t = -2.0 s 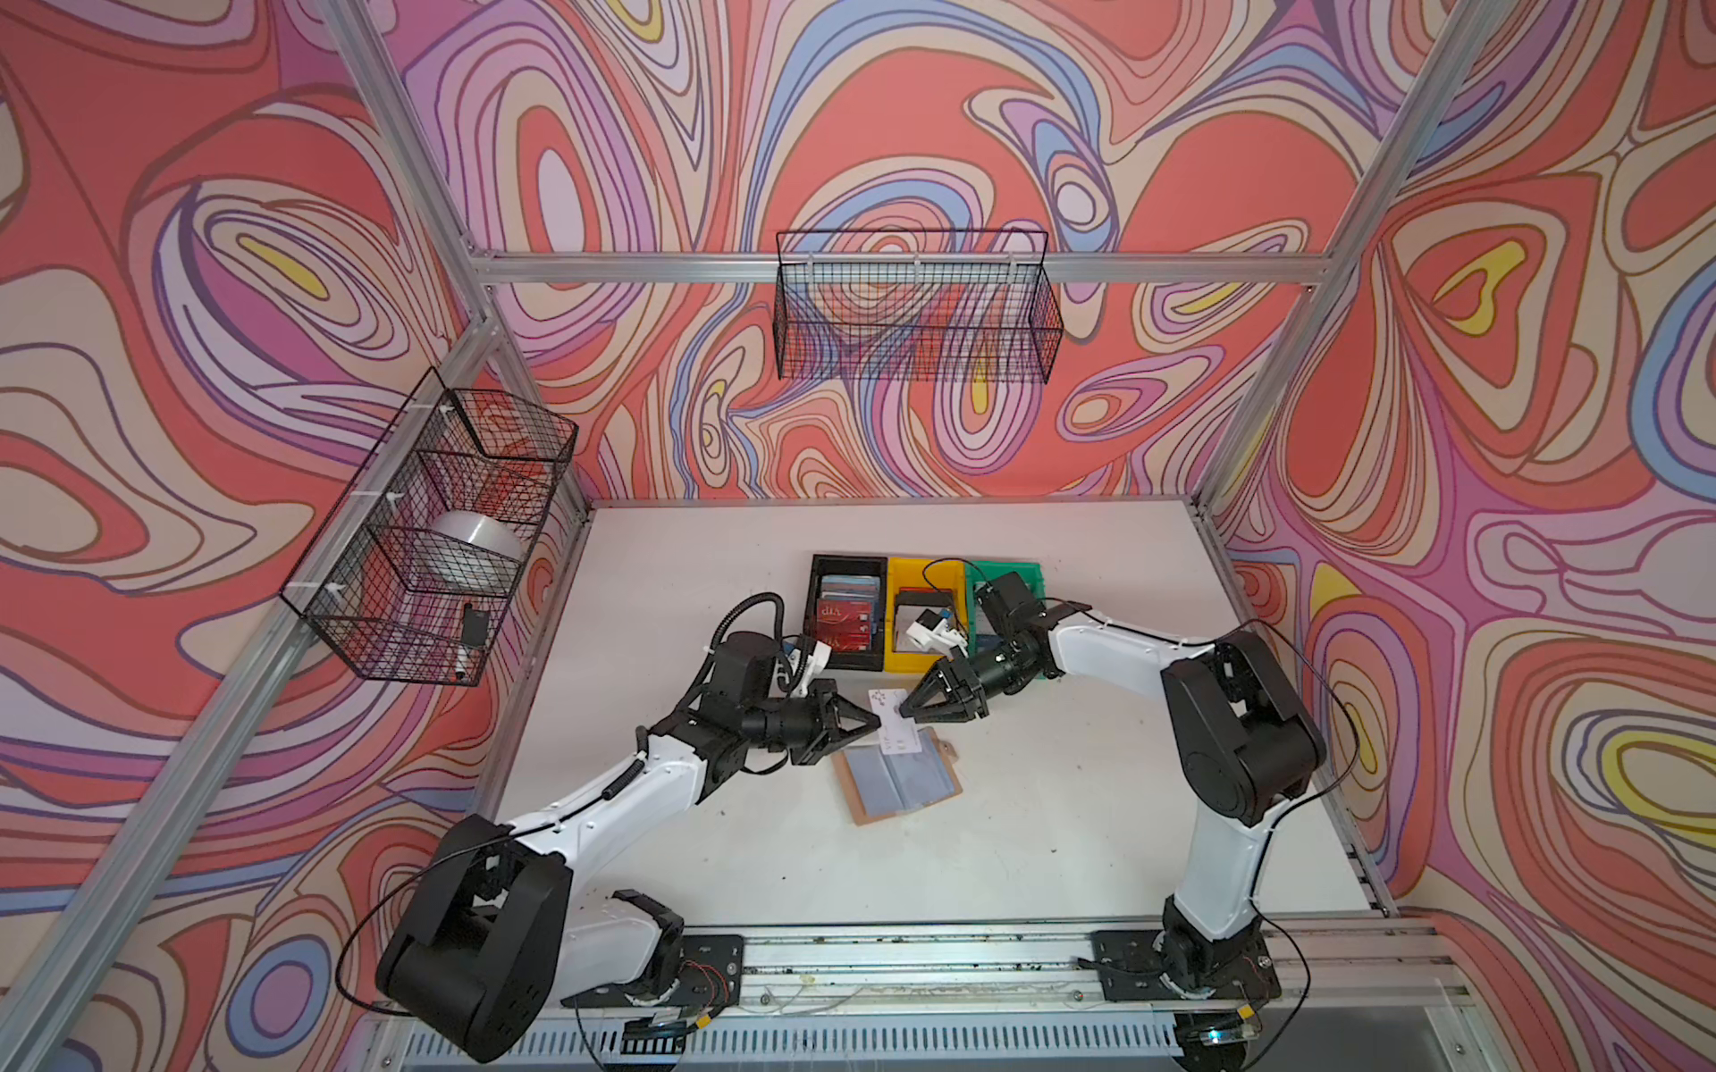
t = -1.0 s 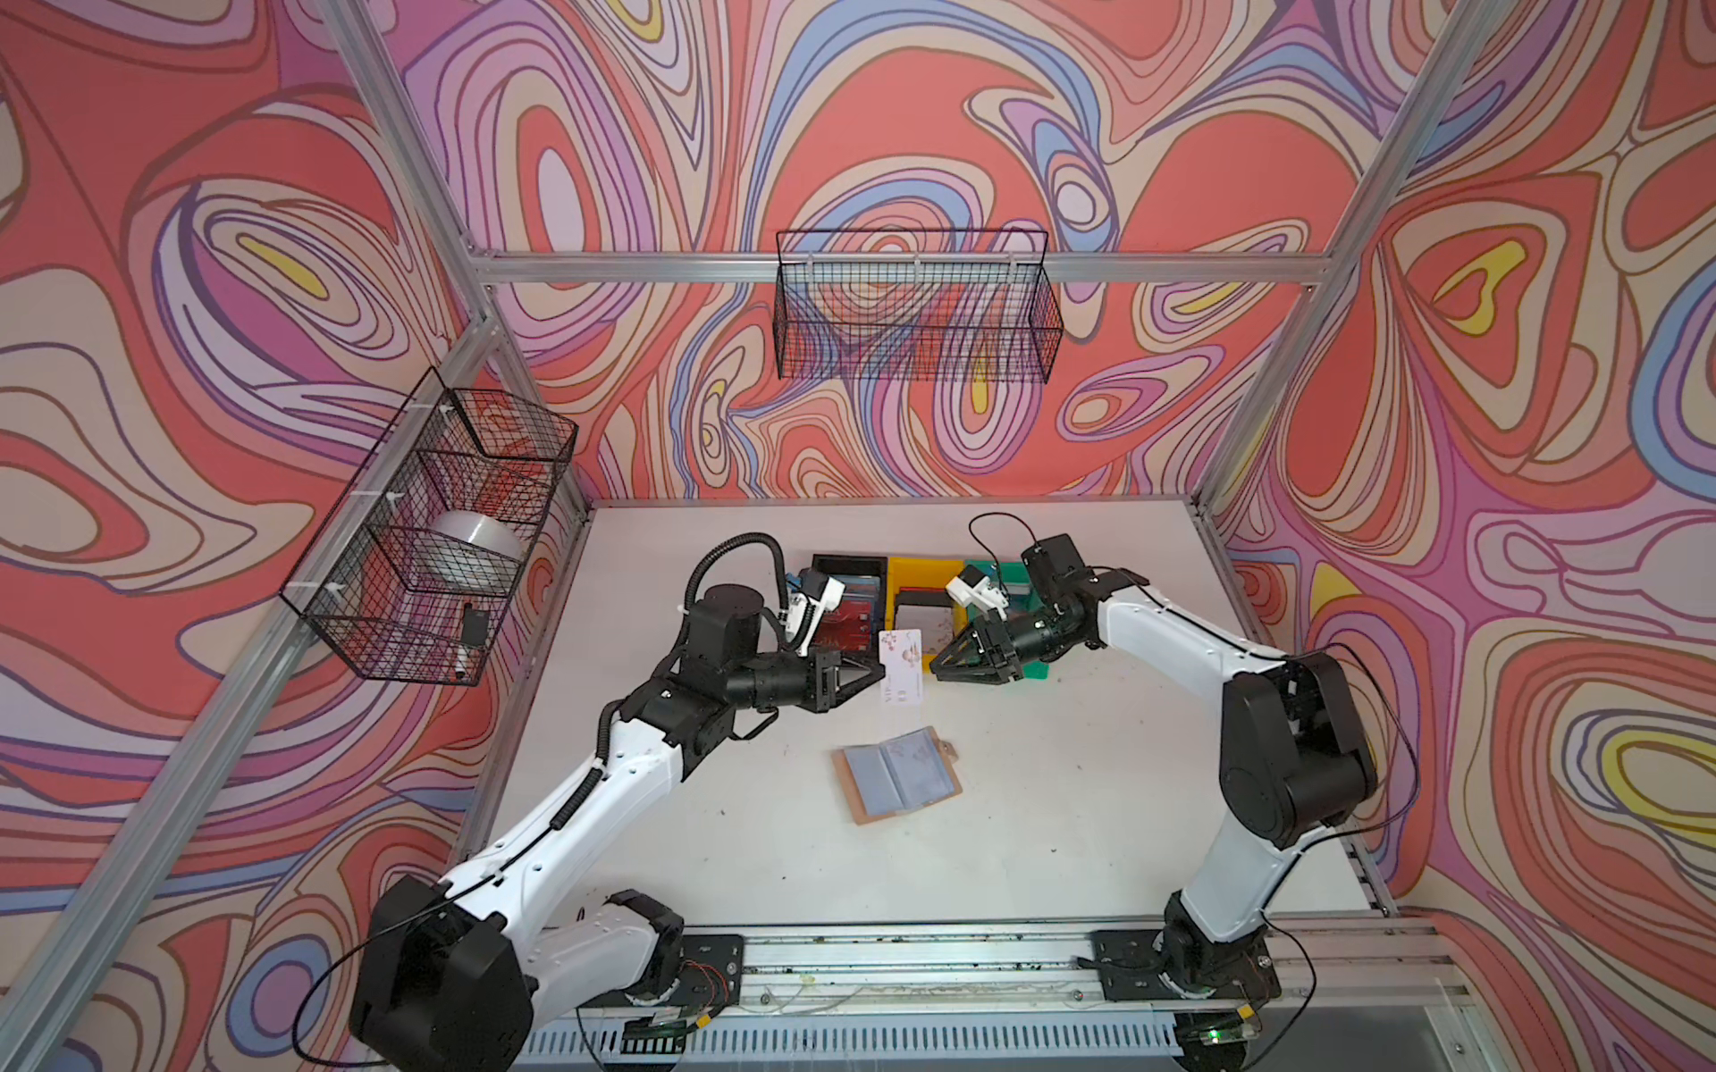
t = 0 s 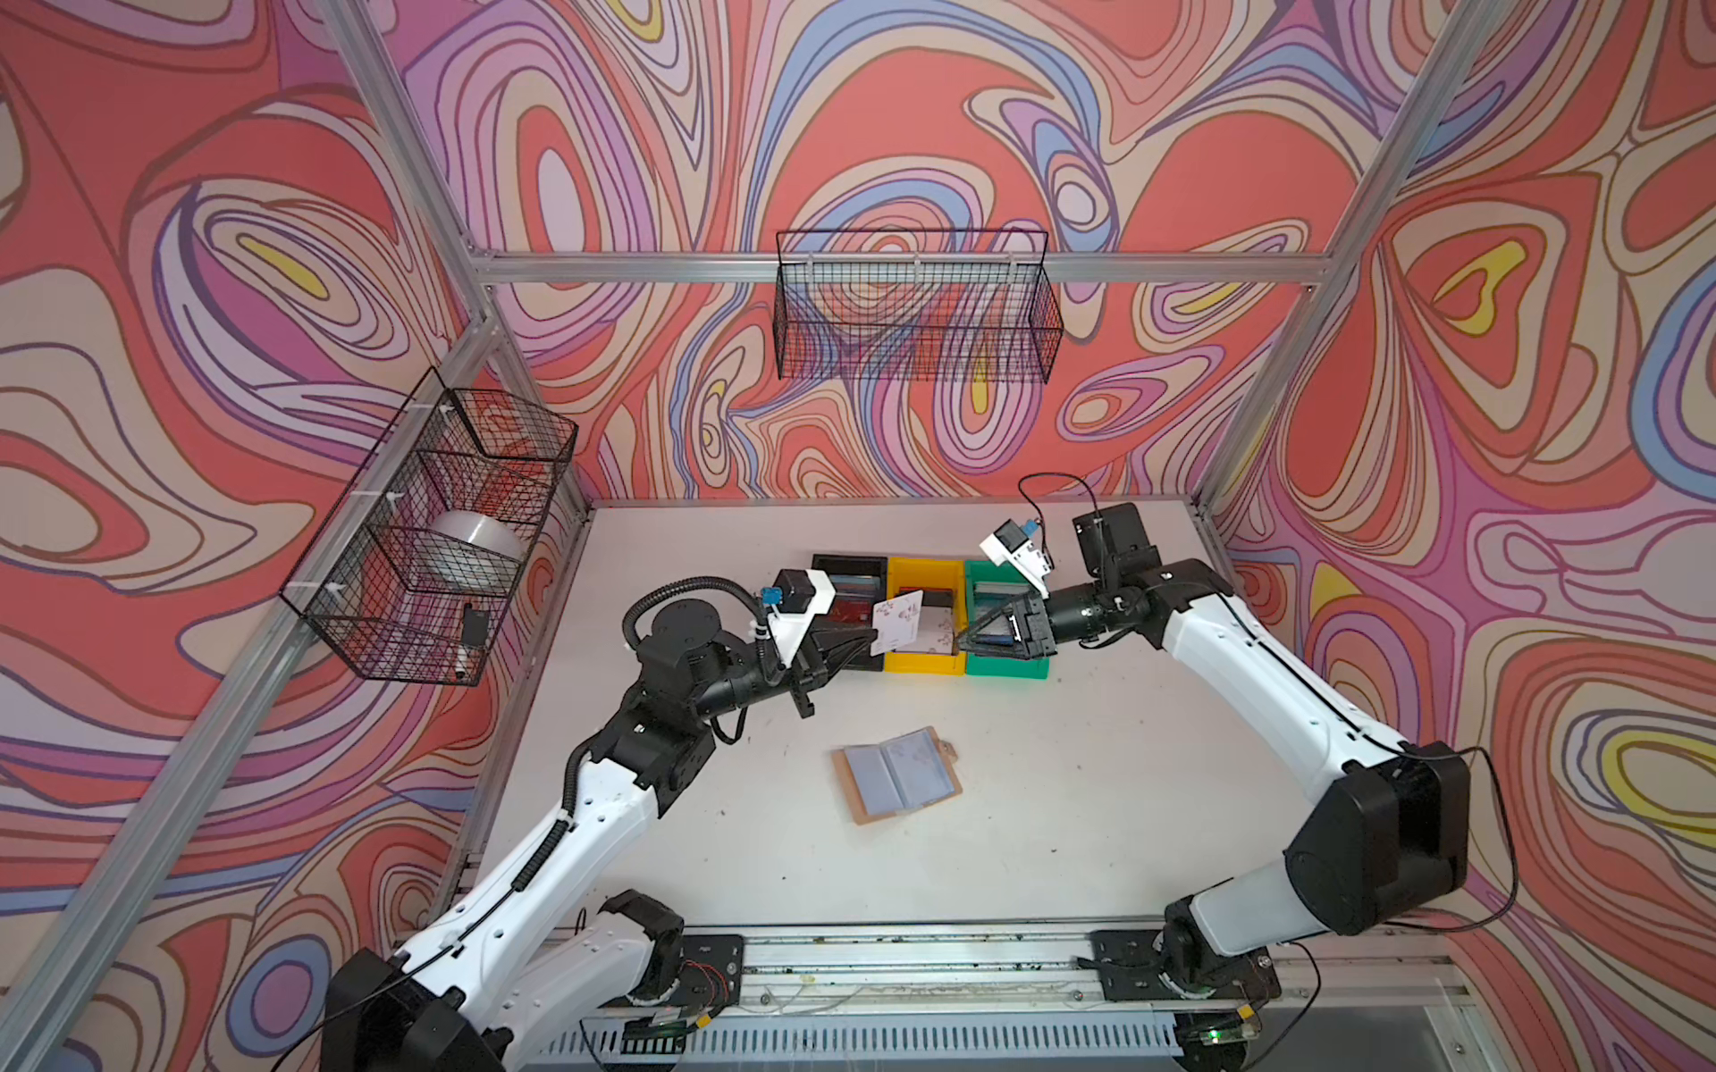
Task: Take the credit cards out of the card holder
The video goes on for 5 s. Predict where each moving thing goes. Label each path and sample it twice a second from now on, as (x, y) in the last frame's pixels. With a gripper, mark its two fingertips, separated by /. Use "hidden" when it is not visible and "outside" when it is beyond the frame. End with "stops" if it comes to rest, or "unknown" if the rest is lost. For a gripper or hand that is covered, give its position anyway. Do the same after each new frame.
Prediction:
white patterned credit card: (896, 622) (901, 603) (904, 600) (906, 598) (906, 597) (906, 596) (907, 600) (908, 606) (912, 610) (928, 606) (927, 630)
robot's left gripper: (875, 633)/(875, 633) (881, 616)/(881, 616) (883, 613)/(883, 613) (885, 612)/(885, 612) (886, 610)/(886, 610) (887, 609)/(887, 609) (886, 612)/(886, 612) (885, 609)/(885, 609) (871, 611)/(885, 625) (845, 624)/(863, 637) (838, 623)/(856, 634)
robot's right gripper: (958, 643)/(961, 639) (965, 618)/(967, 604) (946, 581)/(946, 567) (947, 599)/(940, 578) (929, 617)/(920, 597) (918, 603)/(913, 590) (916, 592)/(914, 589) (917, 593)/(917, 593) (923, 607)/(923, 606) (935, 597)/(935, 597) (935, 617)/(935, 616)

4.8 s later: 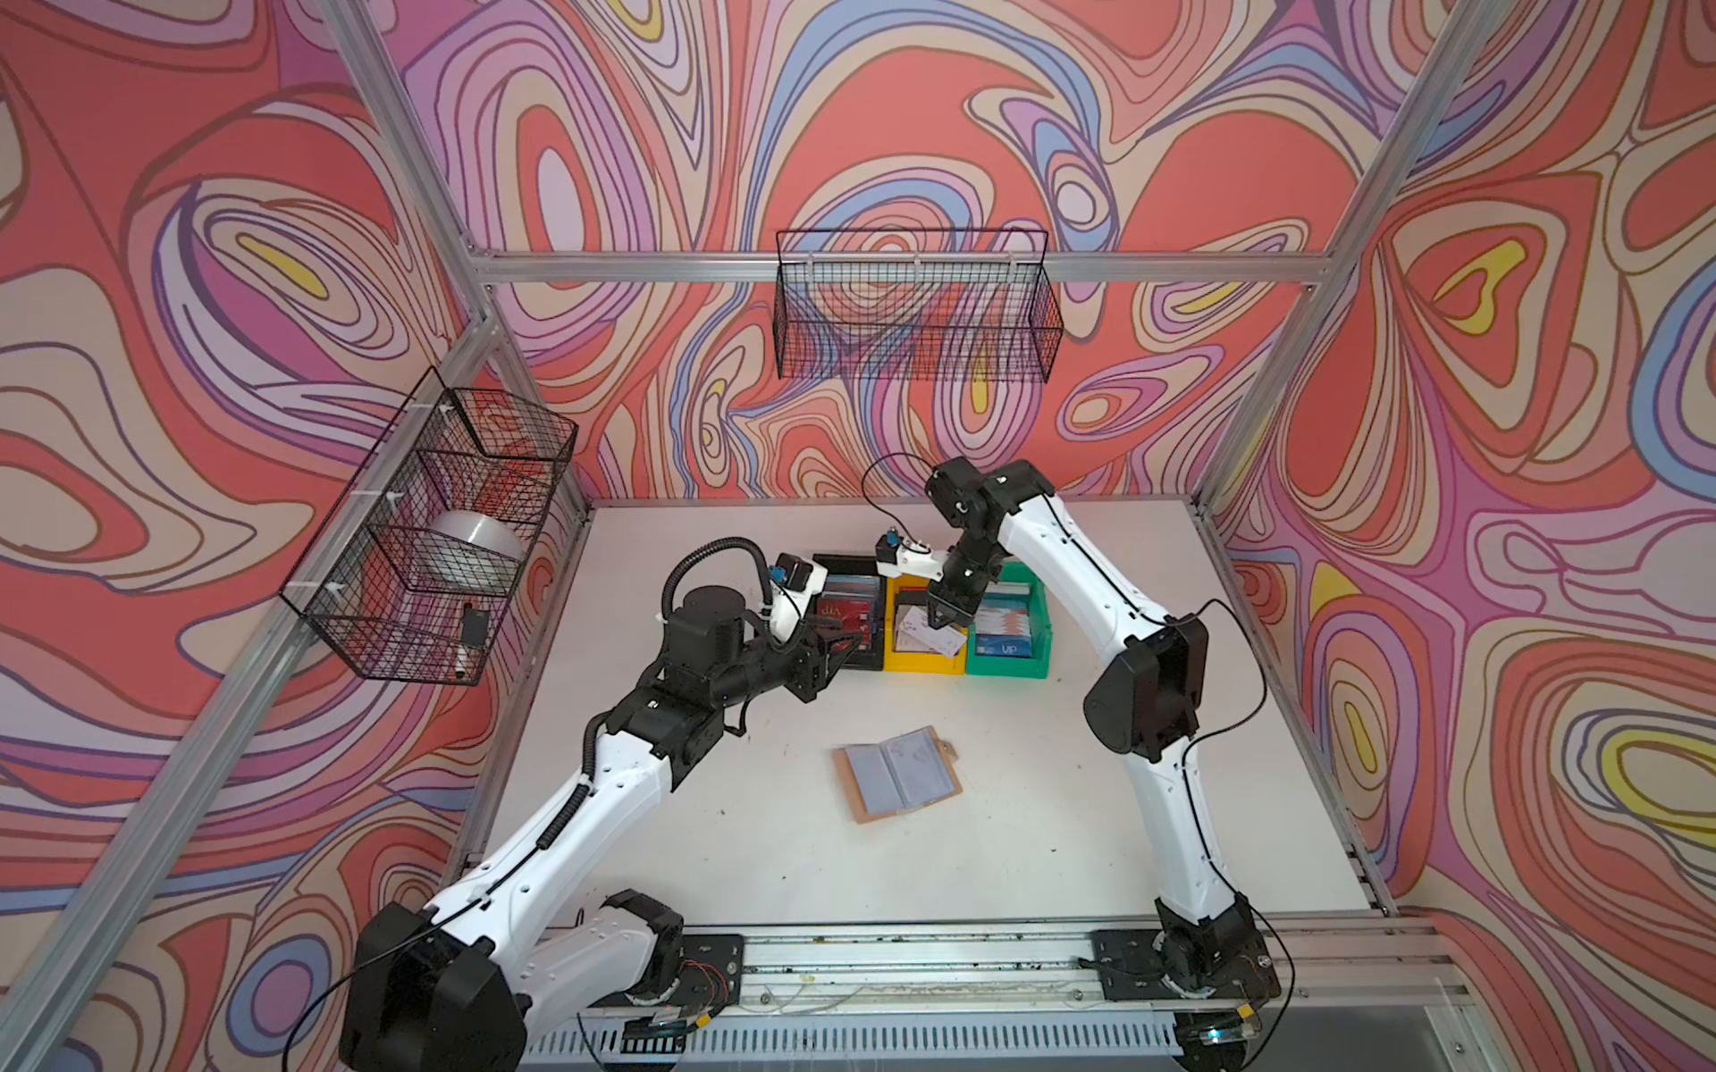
robot's left gripper: (843, 625)/(860, 637) (834, 621)/(852, 632) (825, 614)/(844, 625) (821, 613)/(840, 624) (815, 617)/(834, 627) (812, 617)/(831, 627) (810, 616)/(830, 627) (809, 616)/(829, 626) (809, 616)/(828, 626) (826, 674)/(838, 677) (856, 749)/(861, 749)
robot's right gripper: (935, 625)/(936, 624) (932, 602)/(932, 602) (934, 614)/(934, 614) (931, 622)/(931, 622) (928, 639)/(928, 639) (928, 639)/(928, 638) (928, 643)/(927, 631) (922, 636)/(921, 615) (911, 606)/(916, 583) (913, 655)/(924, 642) (922, 755)/(930, 752)

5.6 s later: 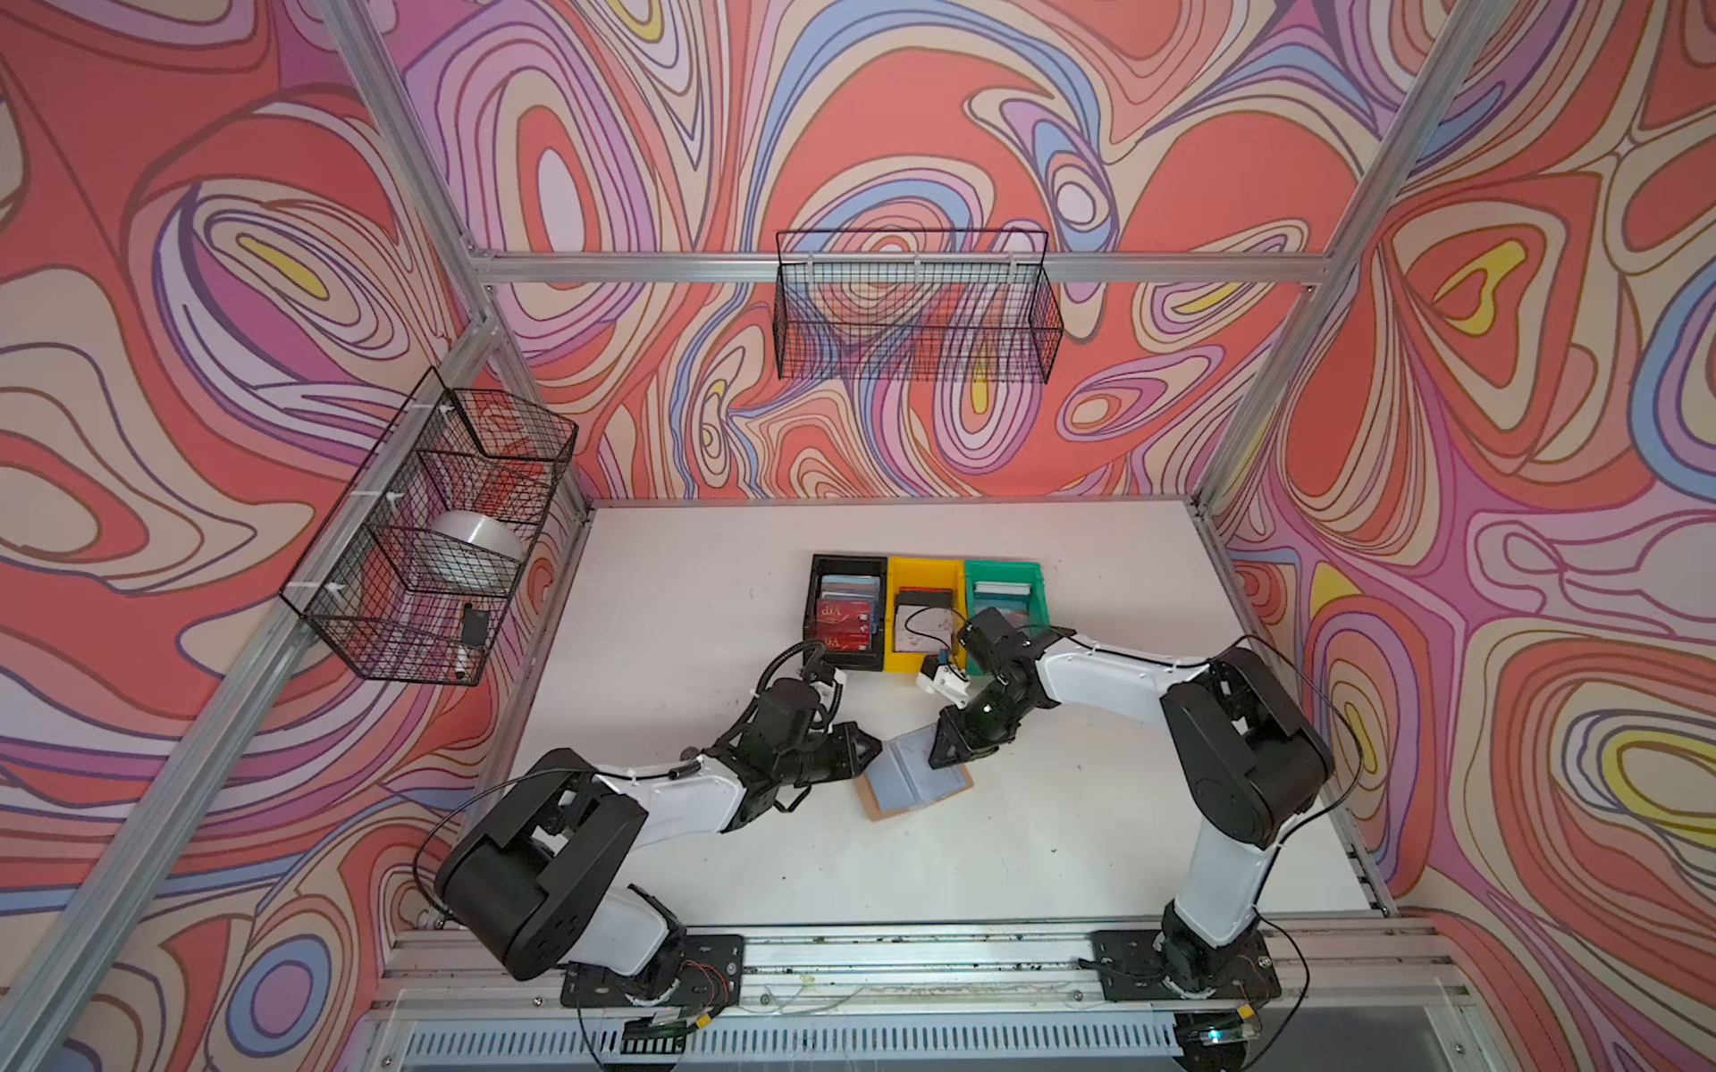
robot's right gripper: (931, 764)/(940, 762) (939, 760)/(948, 757) (952, 747)/(962, 745) (954, 746)/(964, 744) (949, 752)/(960, 750) (961, 743)/(972, 742) (958, 744)/(968, 743) (968, 728)/(978, 727) (956, 749)/(966, 748) (949, 752)/(958, 751) (939, 755)/(948, 754)

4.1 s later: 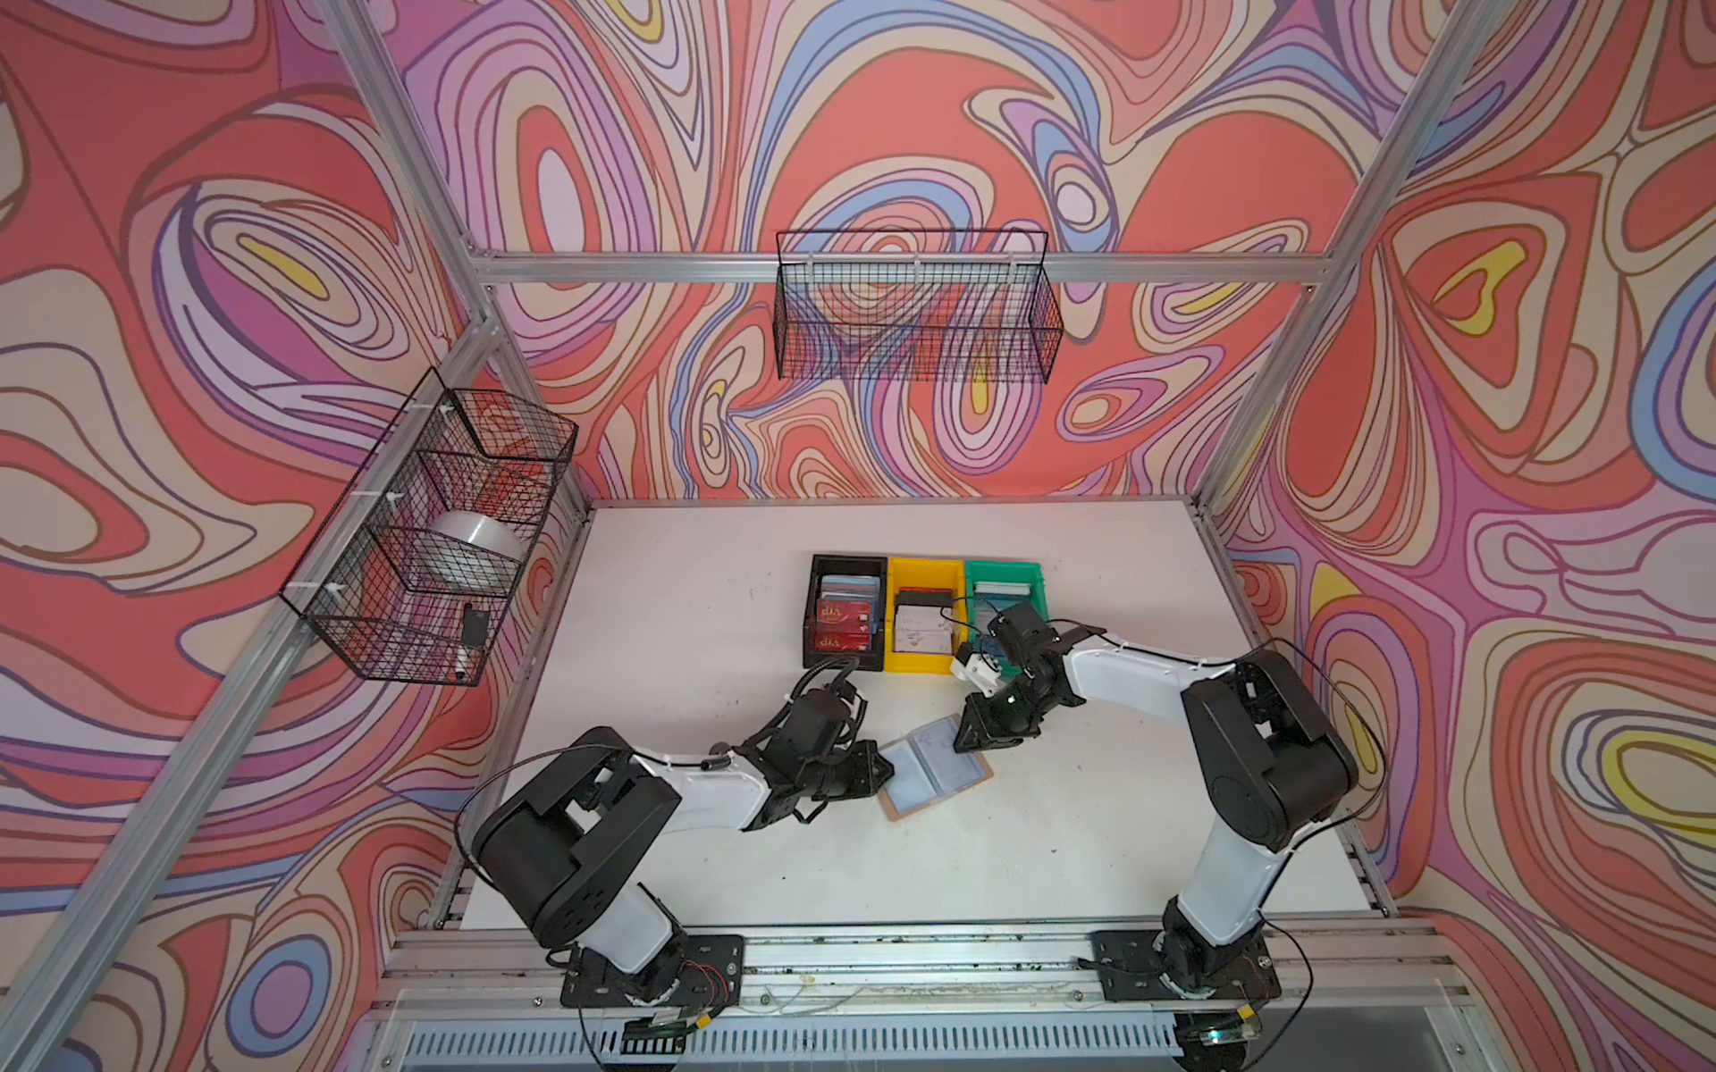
robot's right gripper: (955, 749)/(965, 748) (946, 754)/(955, 753) (939, 753)/(948, 752) (916, 758)/(924, 758) (909, 771)/(916, 771) (910, 774)/(920, 773) stops

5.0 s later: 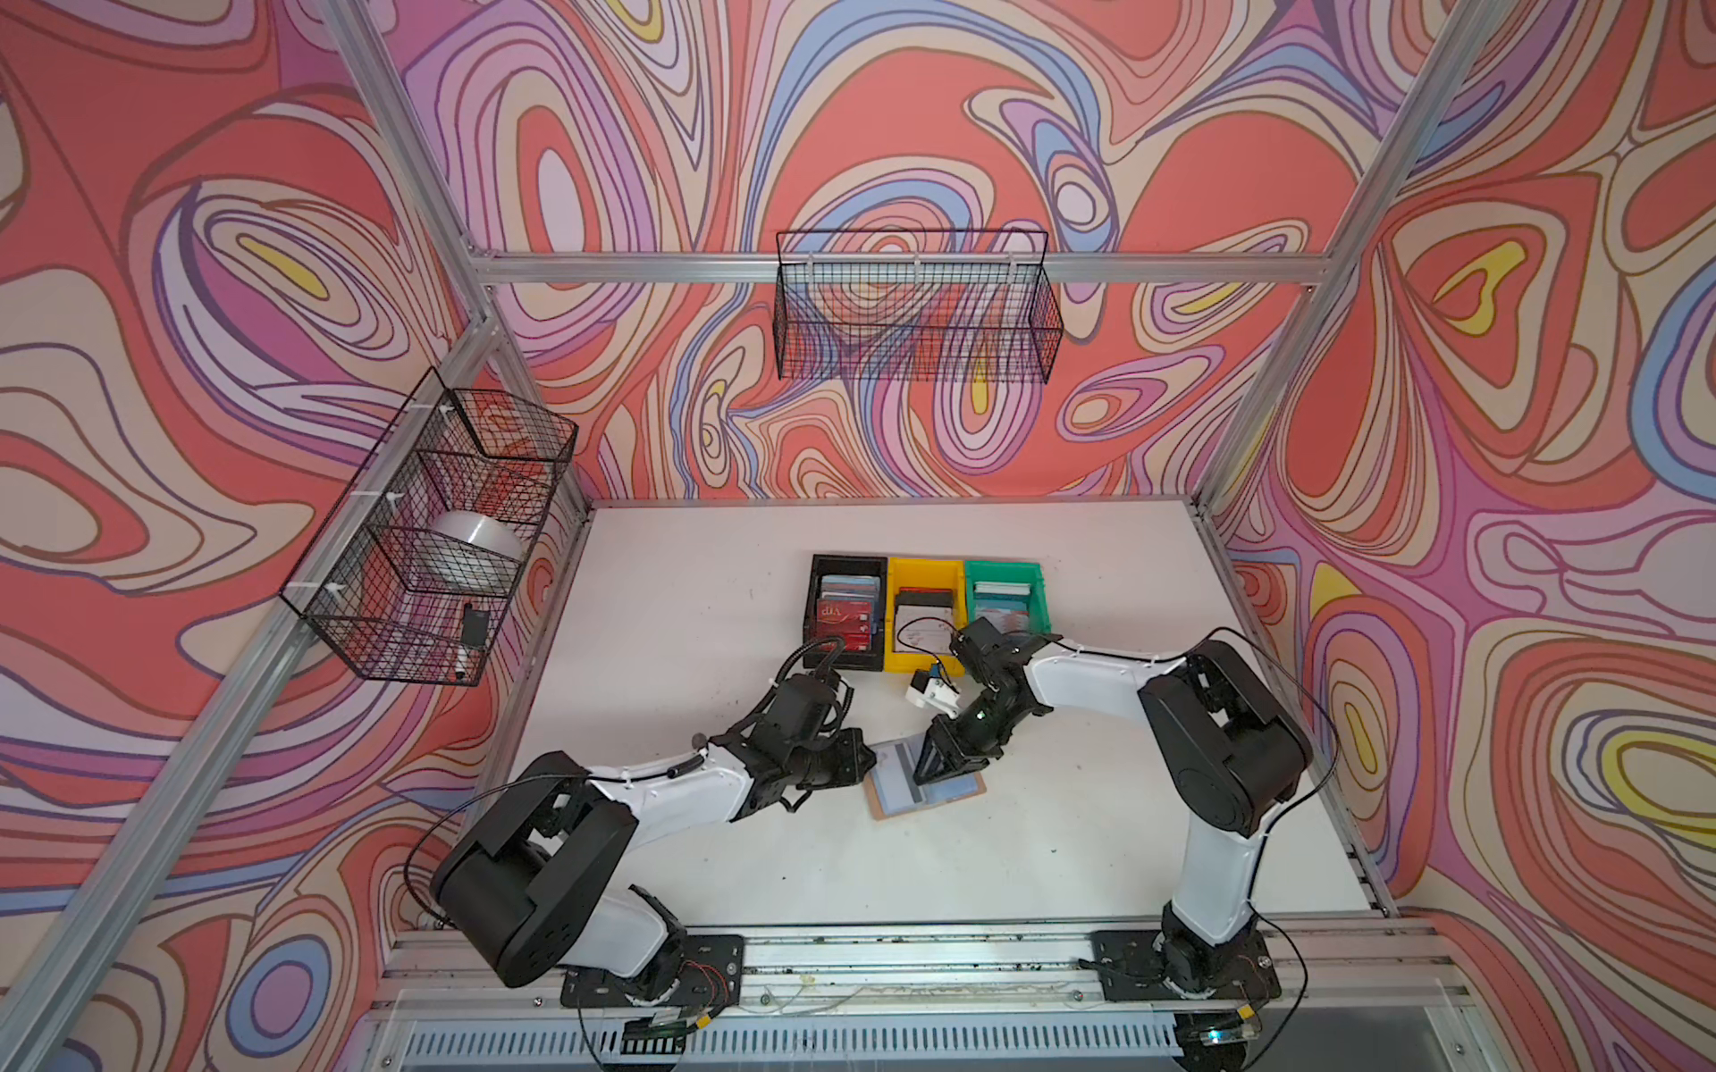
robot's left gripper: (871, 759)/(875, 759) (872, 763)/(879, 762) (883, 753)/(889, 752) (883, 747)/(889, 746) (879, 752)/(885, 750) (883, 754)/(889, 753) (893, 748)/(899, 747) (904, 743)/(910, 742) (924, 728)/(930, 728) (942, 729)/(948, 728) (947, 730)/(953, 730)
robot's right gripper: (916, 781)/(928, 780) (916, 781)/(928, 780) (916, 781)/(928, 780) (924, 770)/(936, 770) (936, 767)/(944, 768) (935, 769)/(943, 770) (936, 768)/(944, 769) (944, 766)/(952, 767) (949, 762)/(957, 763) stops

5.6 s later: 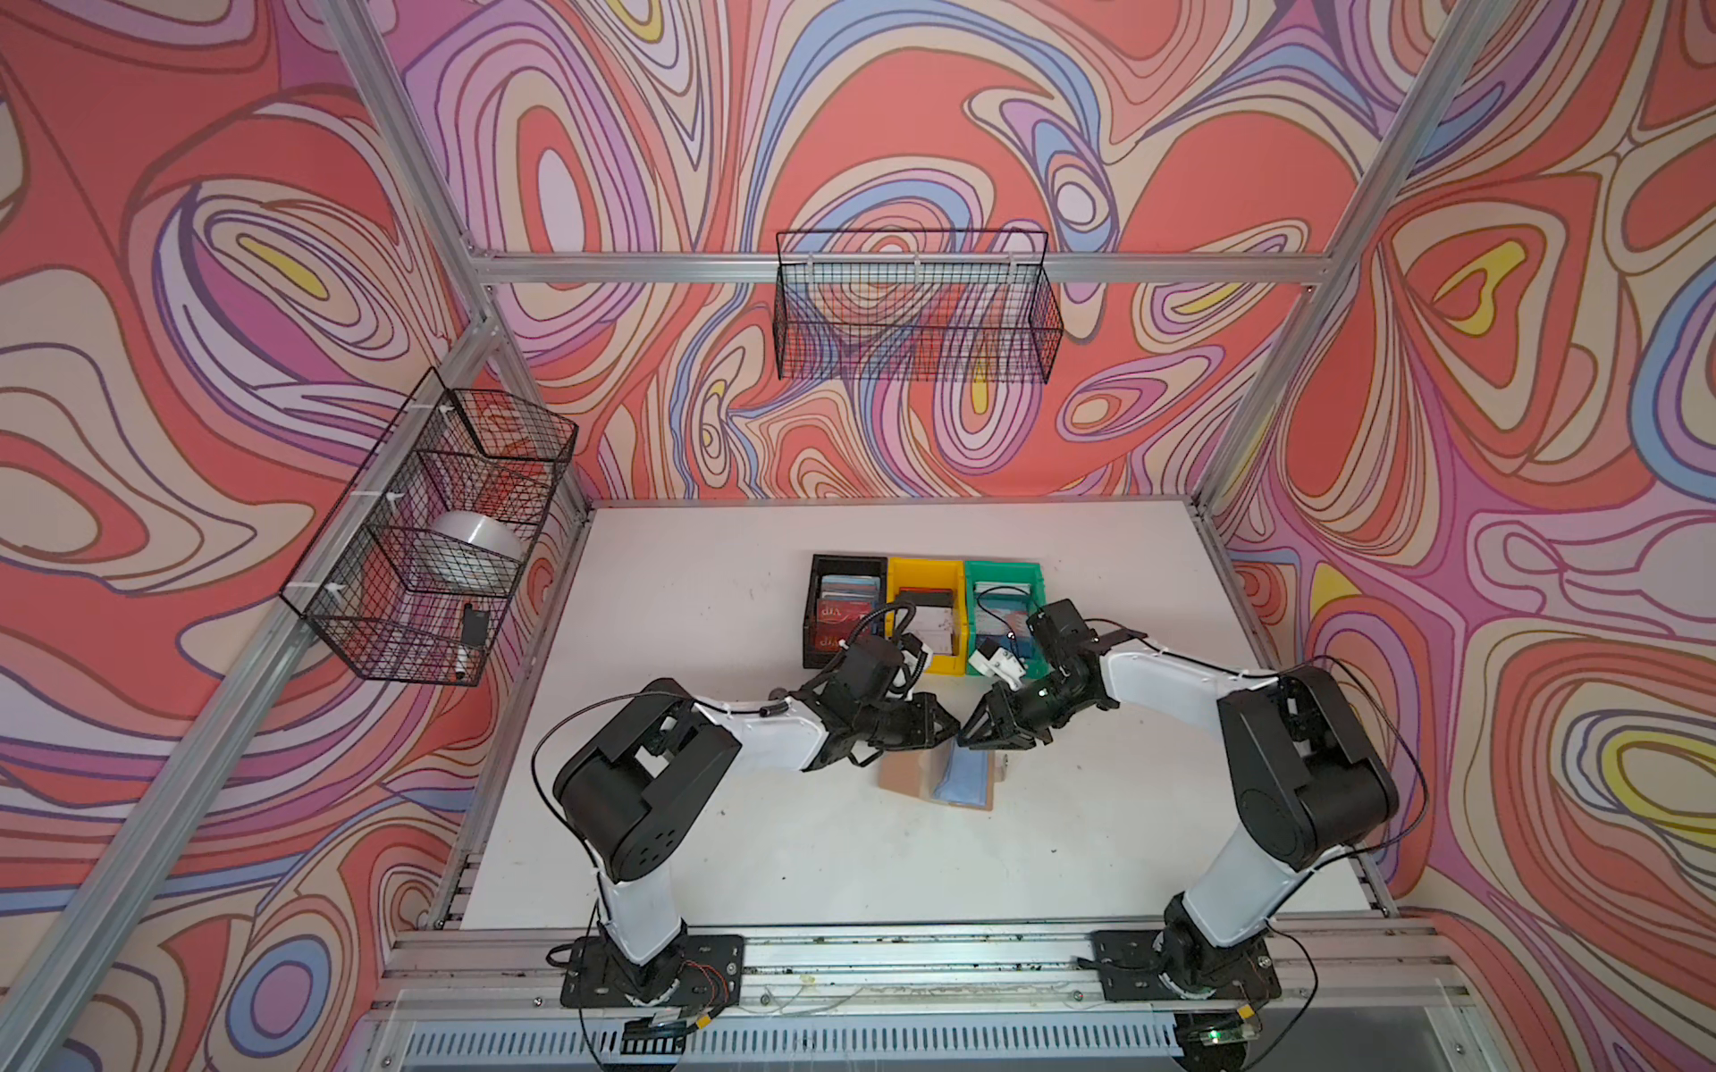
robot's left gripper: (954, 729)/(960, 729) (953, 733)/(958, 732) (947, 732)/(953, 731) (932, 725)/(938, 724) (899, 732)/(905, 731) (881, 757)/(887, 756) stops

